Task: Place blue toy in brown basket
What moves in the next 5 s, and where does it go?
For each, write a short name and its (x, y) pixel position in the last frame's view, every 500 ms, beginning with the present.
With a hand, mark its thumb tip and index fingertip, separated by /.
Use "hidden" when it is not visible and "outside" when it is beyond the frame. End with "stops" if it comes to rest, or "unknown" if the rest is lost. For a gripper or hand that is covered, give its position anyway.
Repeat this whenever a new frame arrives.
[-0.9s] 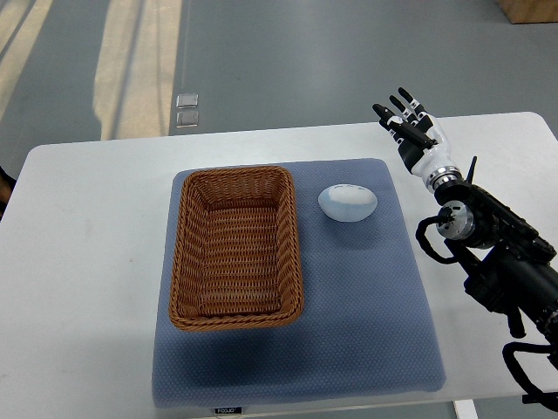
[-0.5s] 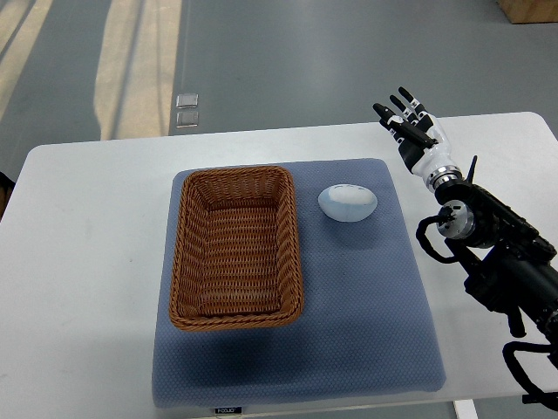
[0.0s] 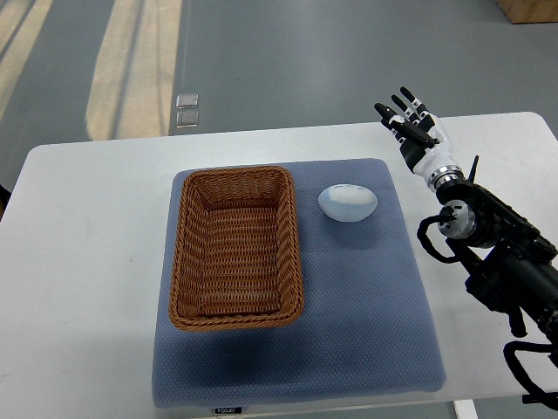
light blue plush toy: (348, 203) (348, 203) (348, 203) (348, 203) (348, 203) (348, 203) (348, 203) (349, 203) (349, 205) (348, 173) (310, 154)
five-fingered robot hand: (377, 106)/(402, 88) (387, 84)/(415, 61) (397, 63)/(427, 34) (402, 59)/(428, 24) (387, 121)/(378, 83) (371, 183)/(329, 142) (357, 213)/(324, 173) (352, 217)/(326, 182) (350, 215)/(330, 187) (345, 176)/(332, 152) (305, 156)/(293, 131)

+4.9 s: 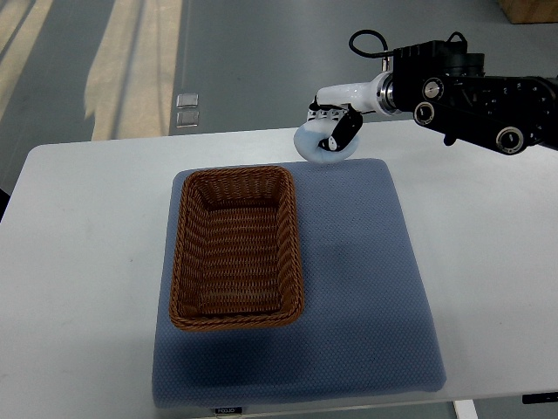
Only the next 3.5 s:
light blue plush toy: (326, 141) (249, 202) (236, 231) (226, 244) stops
five-fingered robot hand: (321, 144)/(310, 119) (244, 204)/(229, 181) (236, 237)/(218, 213) (242, 232)/(205, 189) (274, 171)/(261, 126) (305, 109)/(317, 63) (355, 102)/(379, 79) (375, 101)/(402, 84)

